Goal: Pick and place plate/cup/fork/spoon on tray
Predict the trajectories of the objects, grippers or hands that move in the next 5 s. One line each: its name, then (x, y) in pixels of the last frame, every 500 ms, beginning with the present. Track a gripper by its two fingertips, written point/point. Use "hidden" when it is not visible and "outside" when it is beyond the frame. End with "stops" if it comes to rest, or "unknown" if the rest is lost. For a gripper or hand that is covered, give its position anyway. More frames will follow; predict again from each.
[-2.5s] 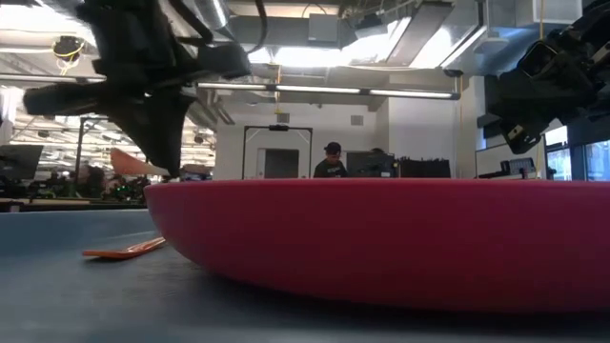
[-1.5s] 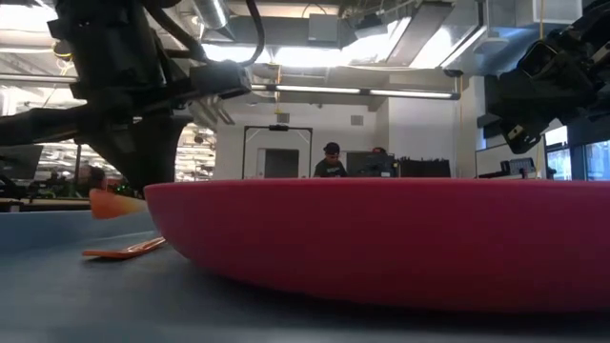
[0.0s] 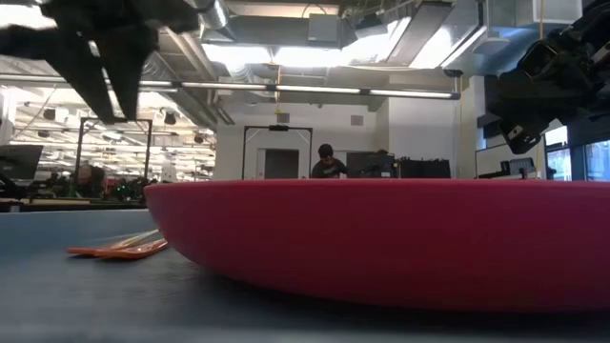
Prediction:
faceted magenta cup: hidden hidden hidden hidden hidden hidden hidden (4, 69) (130, 80) (288, 95) (426, 108)
robot's left gripper: (116, 123)/(134, 120) (21, 59)/(43, 54) outside outside outside outside outside outside (216, 17)/(217, 17) (385, 46)/(385, 46) (445, 63)/(445, 63)

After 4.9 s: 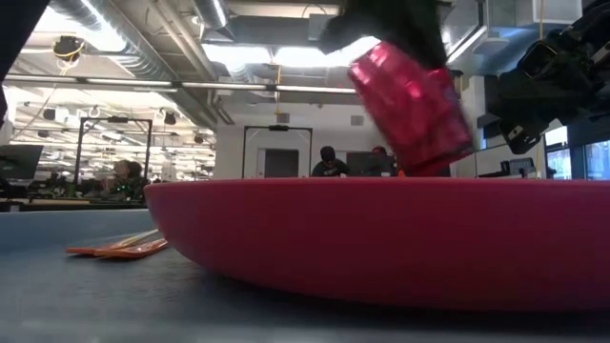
faceted magenta cup: (415, 107) (472, 112) (502, 111) (511, 138) (512, 146) (514, 154) (523, 157) (546, 167) (591, 203) stops
robot's left gripper: (438, 65)/(439, 64) (488, 78)/(489, 77) (518, 74)/(519, 73) (518, 87)/(524, 85) (511, 90)/(523, 86) (522, 80)/(536, 75) (524, 76)/(541, 70) (526, 70)/(544, 64) (531, 67)/(552, 59) (395, 40)/(406, 28) (213, 4)/(217, 6)

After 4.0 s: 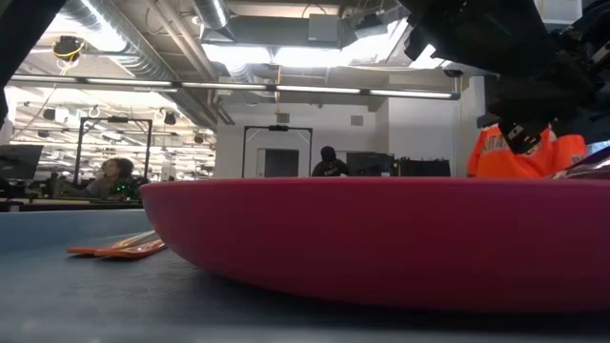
robot's left gripper: (531, 67)/(552, 59) (395, 40)/(406, 28) (213, 4)/(217, 6) (189, 113)/(183, 105) (171, 96)/(161, 86) (161, 108)/(151, 101) (162, 136)/(156, 131) (165, 121)/(160, 115) (162, 84)/(156, 76) stops
robot's right gripper: (491, 109)/(481, 120) (490, 109)/(481, 120) (490, 110)/(481, 120) (491, 109)/(481, 120) (490, 109)/(481, 120) (491, 109)/(481, 120) (490, 109)/(481, 120) (491, 109)/(481, 120) (490, 109)/(481, 120) (491, 109)/(481, 119) (520, 52)/(504, 66)

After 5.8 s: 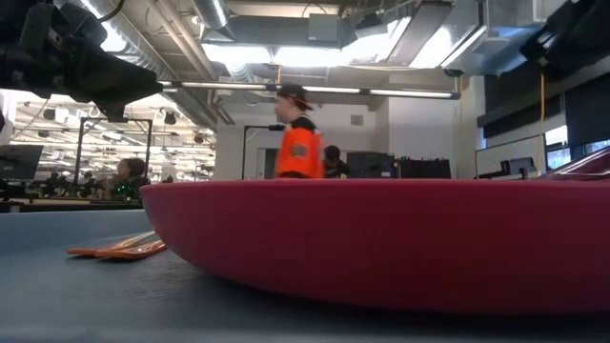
pink plate: (421, 238) (421, 238) (421, 238) (421, 238) (421, 238) (421, 238) (421, 238) (421, 238) (421, 238) (417, 238) (397, 237)
robot's right gripper: (562, 57)/(541, 72) outside/(606, 40) outside outside outside outside outside outside outside outside outside

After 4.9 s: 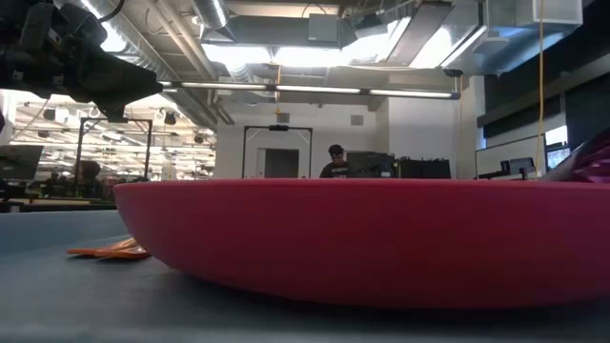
faceted magenta cup: (591, 191) (581, 193) (575, 191) (569, 172) (564, 143) hidden hidden hidden hidden hidden hidden
pink plate: (397, 237) (397, 237) (397, 237) (354, 240) (336, 240) stops
robot's right gripper: outside outside outside (608, 148)/(608, 147) outside outside outside outside outside outside outside

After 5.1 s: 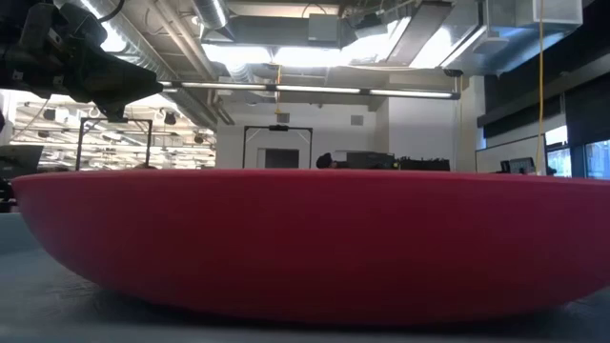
orange-handled spoon: hidden hidden hidden hidden hidden hidden (150, 238) (172, 236) stops
orange-handled fork: hidden hidden hidden hidden hidden hidden (161, 247) (183, 246) stops
pink plate: (336, 240) (336, 240) (336, 240) (337, 240) (339, 237) (356, 235) (397, 235) (429, 234) (437, 232) (447, 233) (461, 233)
blue-grey tray: (305, 274) (305, 274) (305, 274) (305, 274) (305, 274) (305, 274) (315, 273) (329, 272) stops
robot's right gripper: outside (438, 44)/(436, 46) (300, 122)/(299, 125) (297, 185)/(297, 186) (321, 226)/(320, 227) (366, 252)/(365, 251) (407, 261)/(406, 261) (422, 241)/(421, 240) (447, 240)/(446, 239) (490, 251)/(488, 250) (532, 249)/(529, 248)

